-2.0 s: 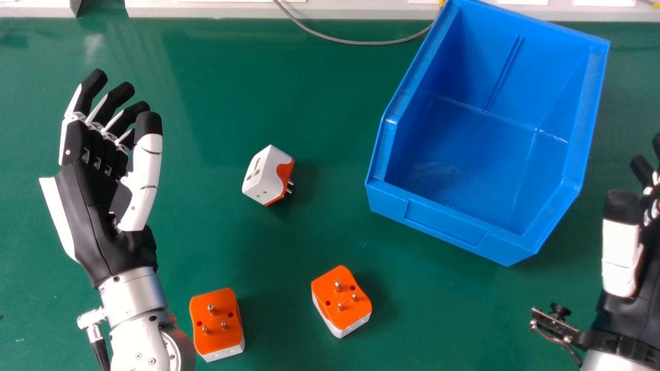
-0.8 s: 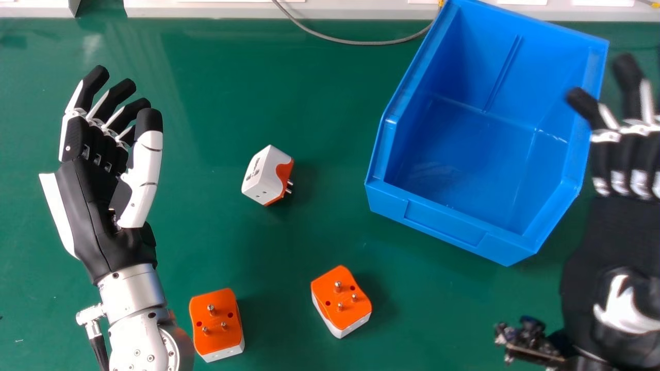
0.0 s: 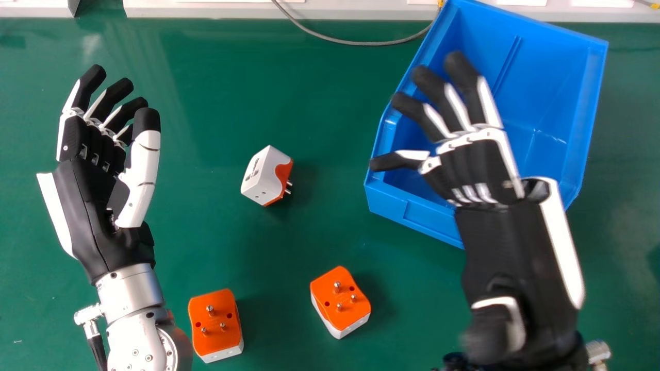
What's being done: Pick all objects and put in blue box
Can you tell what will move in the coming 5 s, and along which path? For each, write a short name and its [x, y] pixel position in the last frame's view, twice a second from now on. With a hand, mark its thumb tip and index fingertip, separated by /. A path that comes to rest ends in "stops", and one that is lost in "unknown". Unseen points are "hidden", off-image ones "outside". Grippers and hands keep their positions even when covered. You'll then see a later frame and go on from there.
right robot hand: [478, 342]/[455, 58] [406, 356]/[365, 124] [344, 368]/[289, 184] [322, 370]/[268, 216] [321, 370]/[274, 234] [320, 370]/[279, 252] [325, 370]/[278, 257] [332, 370]/[283, 255] [341, 370]/[291, 257] [349, 370]/[297, 258] [352, 370]/[291, 255]

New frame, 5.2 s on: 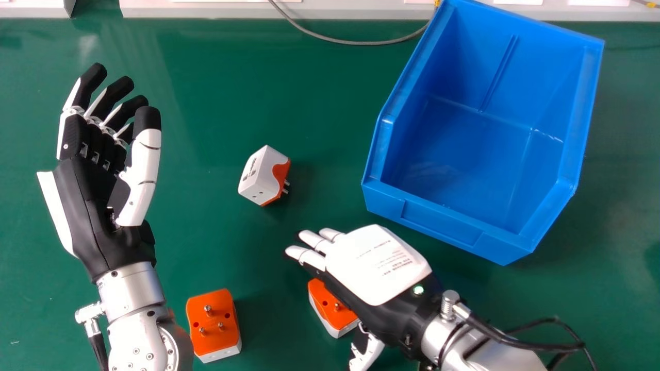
orange and white plug adapter: [340, 301] [333, 298] [333, 300] [334, 301] [334, 303] [334, 297] [335, 292] [341, 279] [365, 242] [401, 201] [420, 166]
right robot hand: [353, 370]/[286, 254] [343, 370]/[271, 262] [338, 367]/[281, 271] [332, 363]/[291, 280] [326, 359]/[301, 289] [322, 352]/[298, 278] [319, 348]/[297, 269] [320, 336]/[304, 254] [339, 298]/[330, 214] [370, 255]/[367, 170] [386, 219]/[386, 135]

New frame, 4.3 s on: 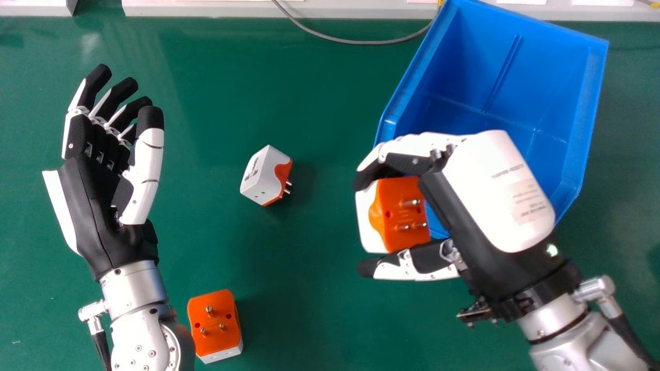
orange and white plug adapter: [393, 214] [413, 180] [432, 146] [460, 120] [474, 101] [481, 101] [487, 106] [493, 110] [490, 112] [486, 113] [482, 114]
right robot hand: [364, 269]/[359, 184] [380, 233]/[378, 149] [396, 198]/[397, 113] [422, 169]/[429, 86] [437, 152]/[443, 69] [447, 151]/[451, 71] [456, 154]/[458, 78] [464, 157]/[465, 85] [463, 155]/[465, 62] [459, 151]/[463, 31] [455, 147]/[461, 0]

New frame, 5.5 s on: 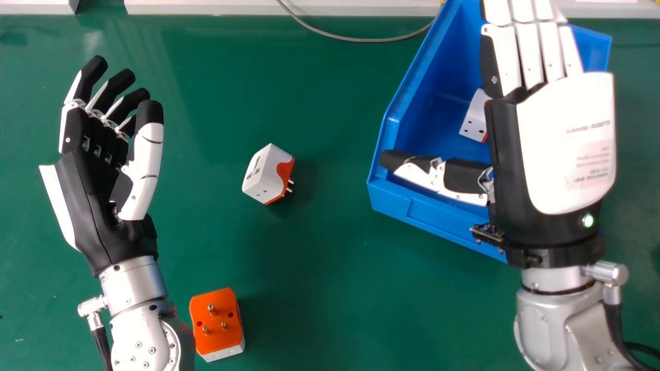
right robot hand: [385, 159]/[485, 0] [328, 197]/[415, 0] [289, 255]/[292, 46] [298, 254]/[271, 84] [308, 253]/[251, 121] [316, 251]/[235, 152] [316, 244]/[237, 162] [313, 238]/[236, 166] [307, 233]/[231, 161] [305, 227]/[228, 157] [306, 219]/[229, 154]

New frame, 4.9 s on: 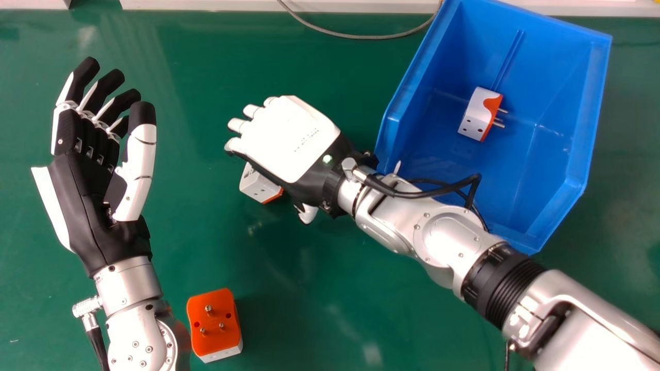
right robot hand: [305, 221]/[229, 155] [307, 214]/[231, 150] [308, 222]/[230, 164] [304, 222]/[221, 165] [305, 213]/[221, 157] [301, 208]/[229, 163] [291, 206]/[237, 172] [288, 201]/[240, 167] [285, 196]/[243, 161] [285, 192]/[244, 153] [297, 194]/[238, 136]

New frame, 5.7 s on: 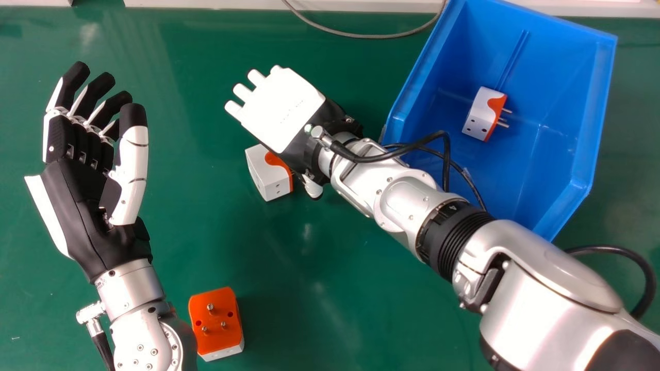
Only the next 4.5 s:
orange and white plug adapter: [270, 172] [269, 172] [268, 172] [267, 172] [267, 172] [267, 172] [270, 174] [284, 180] [302, 185] [303, 185]
right robot hand: [315, 197]/[229, 111] [307, 211]/[228, 119] [300, 225]/[227, 127] [295, 235]/[227, 134] [303, 232]/[230, 137] [305, 240]/[229, 152] [301, 244]/[226, 167] [301, 237]/[241, 179] [305, 230]/[264, 187] [302, 229]/[265, 185]

